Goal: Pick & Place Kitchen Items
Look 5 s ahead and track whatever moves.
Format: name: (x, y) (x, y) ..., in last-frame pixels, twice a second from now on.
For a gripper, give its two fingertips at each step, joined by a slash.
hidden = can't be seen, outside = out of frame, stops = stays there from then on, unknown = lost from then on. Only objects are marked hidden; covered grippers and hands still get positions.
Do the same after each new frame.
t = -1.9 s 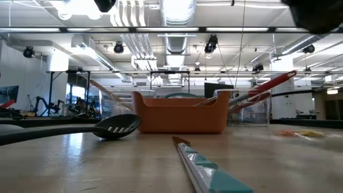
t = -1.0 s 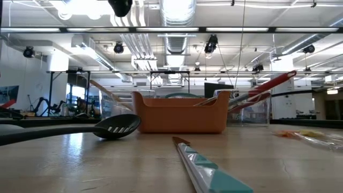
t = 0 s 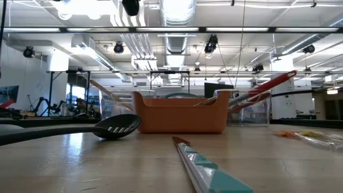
cream plastic knife: hidden hidden hidden hidden hidden hidden hidden hidden (153, 88) (159, 105) hidden
robot's left gripper: outside outside outside outside outside outside outside (162, 36)/(164, 33) (168, 78)/(169, 76) (177, 97)/(178, 97) (178, 106)/(182, 106)

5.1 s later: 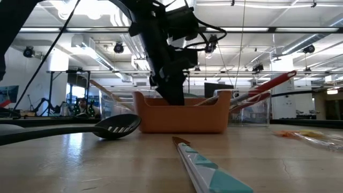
yellow basting brush with clear handle: (323, 137) (323, 137) (323, 137) (323, 137) (323, 137) (323, 137) (323, 137) (323, 137) (325, 137) (317, 120) (297, 80)
robot's left gripper: (175, 104)/(179, 103) (175, 53)/(181, 45) (163, 4)/outside outside outside outside stops
robot's right gripper: outside outside outside (245, 2)/(249, 7) (281, 17)/(289, 23) (305, 50)/(316, 52) (299, 96)/(310, 98) (302, 122)/(312, 123) (303, 143)/(313, 143) (303, 145)/(307, 143) (295, 101)/(296, 101)

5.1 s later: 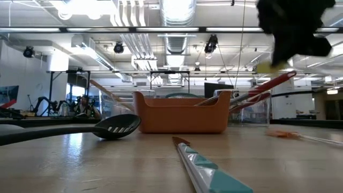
yellow basting brush with clear handle: (292, 70) hidden hidden hidden hidden hidden hidden (142, 34) (140, 67) (139, 89) (137, 93)
robot's left gripper: outside outside outside outside outside outside outside (141, 42)/(142, 42) (140, 76)/(140, 76) (138, 95)/(139, 94) (133, 101)/(134, 101)
robot's right gripper: (275, 72)/(276, 73) outside outside outside outside outside outside outside stops

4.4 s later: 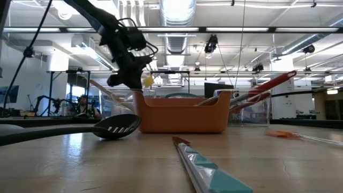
yellow basting brush with clear handle: (139, 88) (138, 92) (136, 96) (135, 99) hidden hidden hidden hidden hidden hidden hidden
robot's left gripper: (139, 92)/(139, 92) (135, 100)/(135, 100) (132, 102)/(133, 102) (131, 102)/(136, 101) (145, 78)/(150, 72) outside outside outside outside outside outside

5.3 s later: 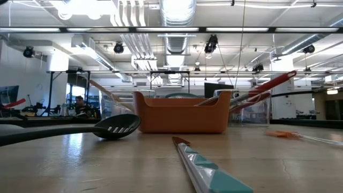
gray silicone spoon: (6, 129) (9, 129) (11, 129) (41, 68) hidden hidden hidden hidden hidden hidden hidden

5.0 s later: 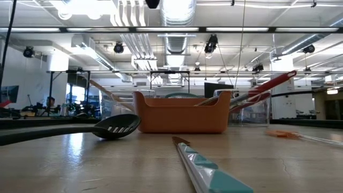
gray silicone spoon: hidden (233, 26) (236, 51) (241, 71) (246, 81) (249, 89) (253, 97) stops
robot's right gripper: outside (232, 23)/(234, 25) (240, 57)/(242, 58) (244, 75)/(246, 76) (254, 87)/(256, 88) (253, 98)/(255, 98) (250, 99)/(256, 101) (240, 72)/(247, 76) (244, 29)/(250, 33) outside (263, 19)/(271, 24)

